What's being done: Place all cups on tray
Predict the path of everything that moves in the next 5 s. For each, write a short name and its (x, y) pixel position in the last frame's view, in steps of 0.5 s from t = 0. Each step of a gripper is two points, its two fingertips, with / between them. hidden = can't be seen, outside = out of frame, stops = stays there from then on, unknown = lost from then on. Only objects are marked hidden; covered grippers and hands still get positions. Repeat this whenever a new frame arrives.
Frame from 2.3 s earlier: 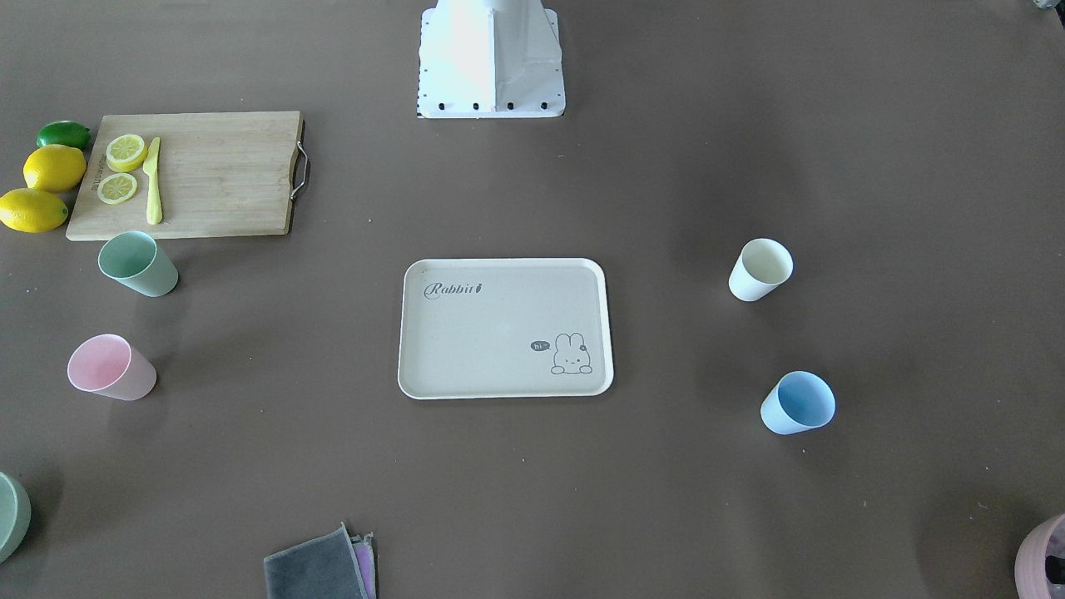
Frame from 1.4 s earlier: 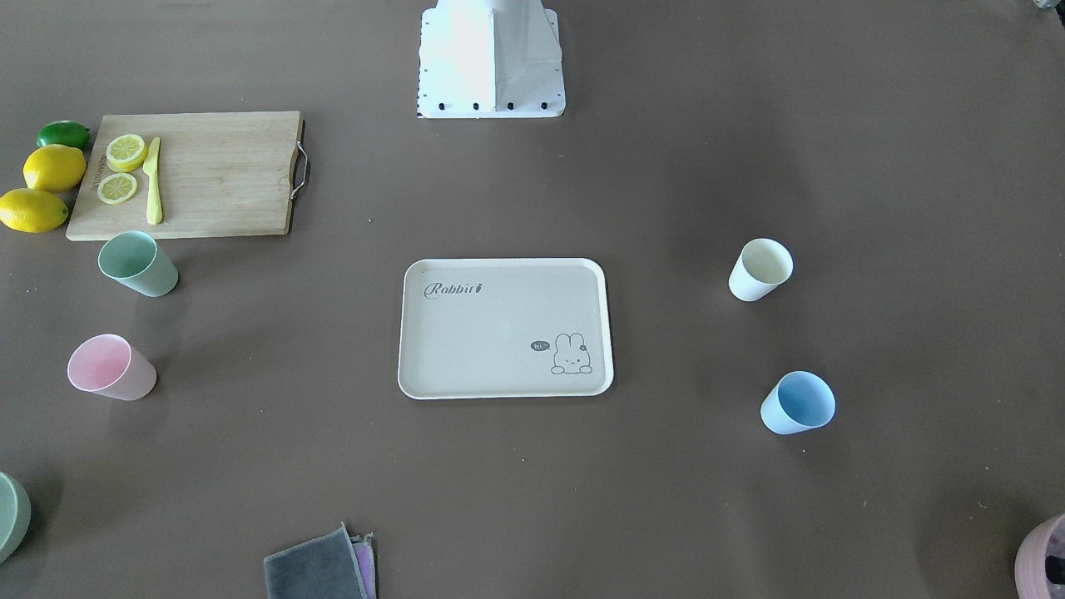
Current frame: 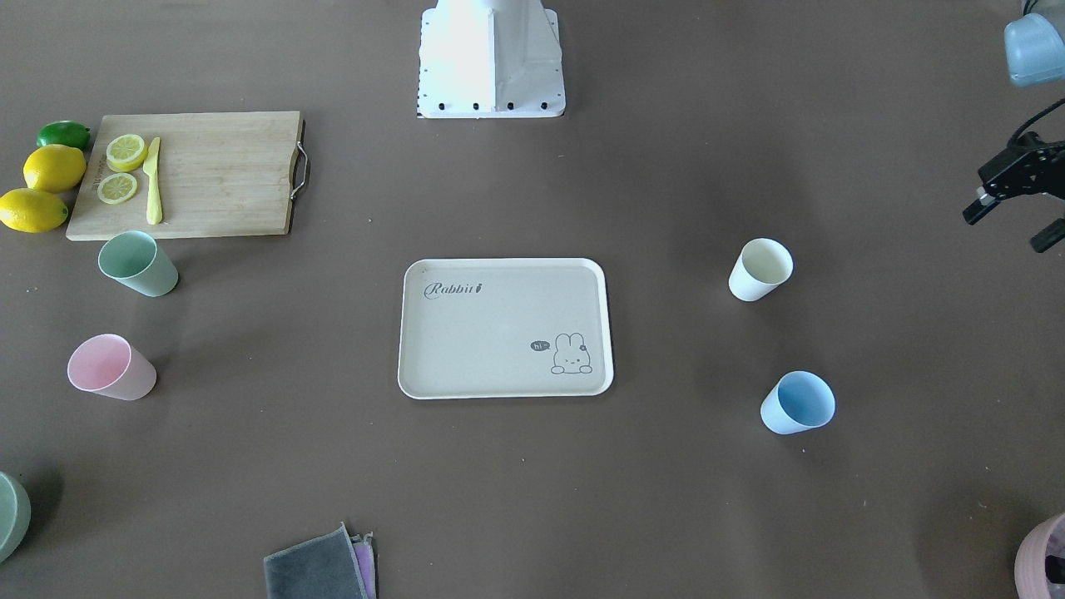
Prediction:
cream cup: (761, 270) (761, 270) (760, 269) (755, 269) (740, 268) (680, 269) (620, 269) (569, 270) stops
robot's left gripper: (1030, 244)/(967, 218) (889, 258)/(834, 242) (828, 270)/(776, 258) (804, 277)/(772, 270) (764, 271)/(763, 271) (690, 279)/(688, 278) (616, 276)/(614, 276) (591, 273)/(589, 273) (610, 284)/(581, 278) (751, 274)/(685, 257) (901, 272)/(830, 249)
robot's right gripper: outside (4, 277)/outside (19, 276)/outside (17, 277)/outside (17, 277)/outside (17, 278)/outside (18, 279)/outside (20, 279)/outside (23, 280)/outside (42, 312)/outside (74, 357)/(8, 363)

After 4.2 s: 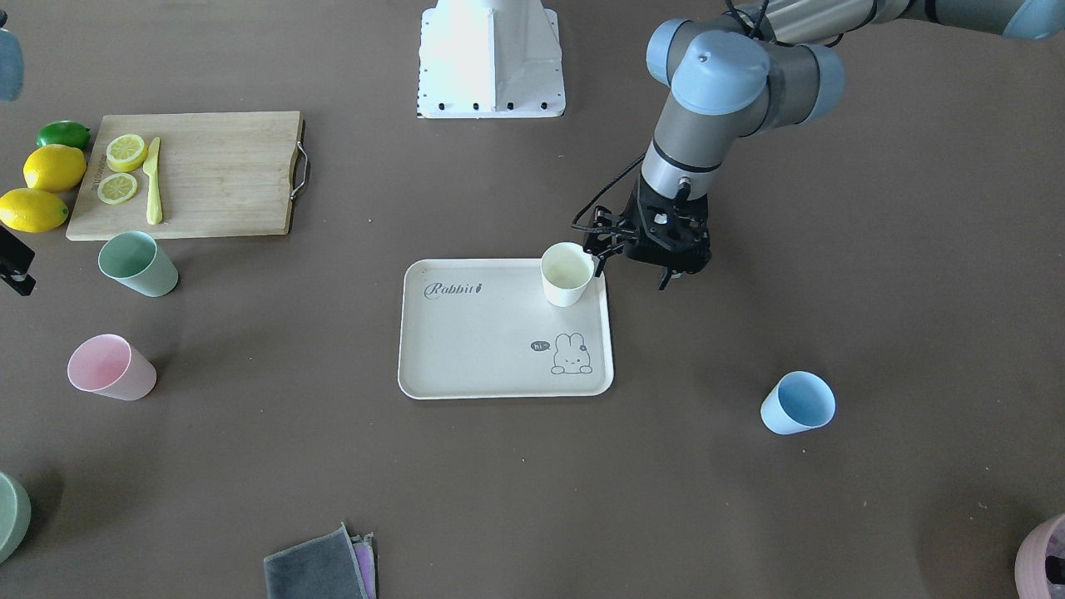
pink cup: (112, 366) (112, 366) (112, 366) (112, 366) (138, 374) (200, 374) (331, 358) (440, 345) (435, 346) stops
robot's left gripper: (657, 283)/(602, 271) (853, 273)/(783, 252) (910, 272)/(838, 249) (911, 272)/(839, 249) (910, 272)/(838, 249) (909, 272)/(837, 249) (906, 273)/(835, 251) (905, 273)/(834, 251) (905, 274)/(834, 253) (899, 320)/(829, 299) (891, 400)/(823, 381)
robot's right gripper: (28, 289)/outside (65, 335)/outside (79, 363)/(18, 368) (96, 364)/(52, 368) (91, 368)/(88, 368) (177, 383)/(174, 383) (366, 352)/(363, 351) (418, 337)/(416, 336) (429, 345)/(388, 334) (348, 310)/(275, 300) (215, 277)/(134, 276)

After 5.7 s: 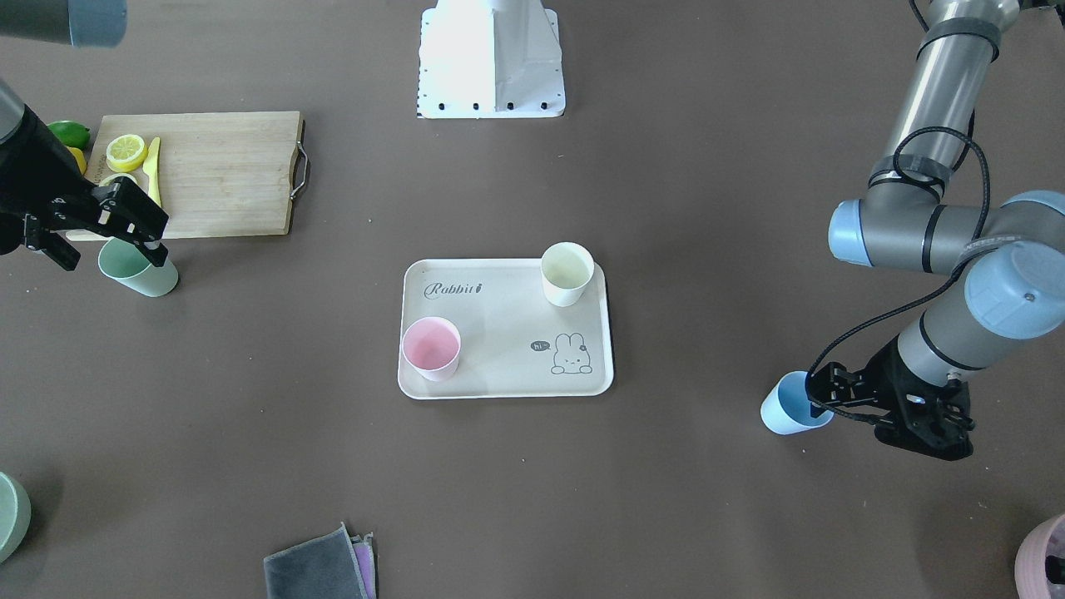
blue cup: (797, 403) (791, 403) (721, 385) (645, 365) (569, 345) stops
green cup: (138, 263) (138, 263) (138, 263) (138, 263) (138, 263) (138, 263) (138, 263) (138, 263) (138, 263) (158, 264) (243, 266)
robot's left gripper: (863, 422)/(806, 406) (813, 412)/(801, 409) (760, 409)/(758, 408) (623, 363)/(621, 362) (584, 349)/(581, 349) (621, 356)/(574, 343) (791, 337)/(723, 313) (853, 328)/(783, 303) stops
robot's right gripper: (162, 260)/(80, 264) (156, 260)/(73, 265) (132, 260)/(49, 265) (60, 246)/outside (42, 251)/outside (41, 253)/outside (64, 253)/outside (109, 252)/(39, 254) (122, 268)/(60, 272) (120, 274)/(100, 276) (146, 276)/(143, 277)

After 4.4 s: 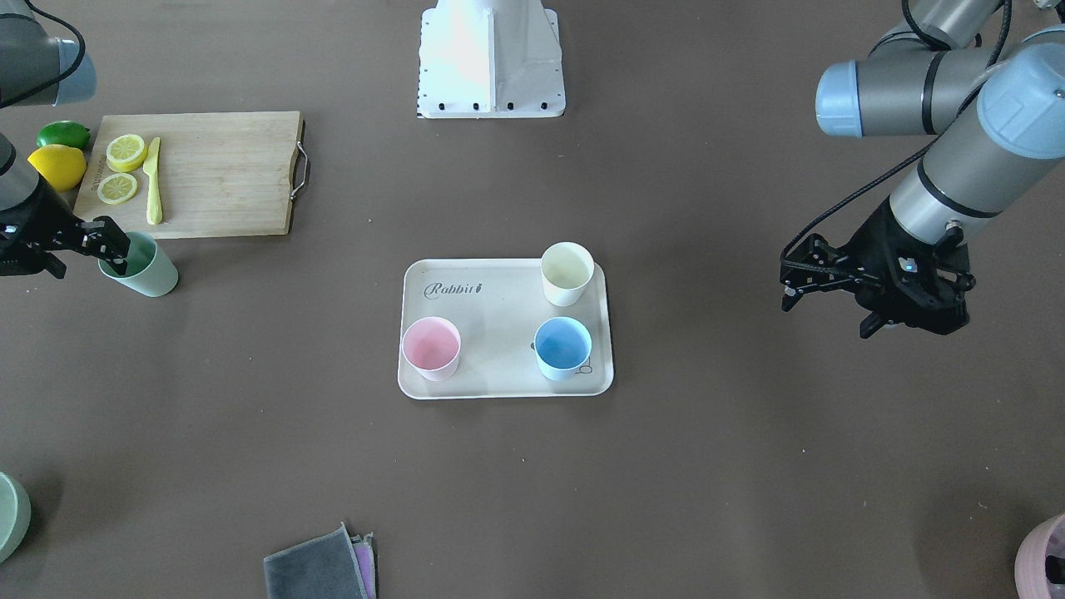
green cup: (138, 263) (222, 266) (306, 268) (390, 271) (453, 274) (462, 281) stops
robot's left gripper: (858, 328)/(788, 303) (856, 328)/(786, 303) (854, 327)/(784, 303) (852, 327)/(783, 303) (852, 328)/(782, 304) (852, 328)/(782, 304) (856, 328)/(787, 304) (954, 310)/(879, 288) outside outside outside
robot's right gripper: (125, 272)/(83, 275) (132, 275)/(128, 275) (228, 282)/(225, 282) (367, 269)/(364, 269) (435, 270)/(433, 270) (448, 273)/(441, 272) (451, 282)/(406, 275) (282, 307)/(208, 305) outside outside outside

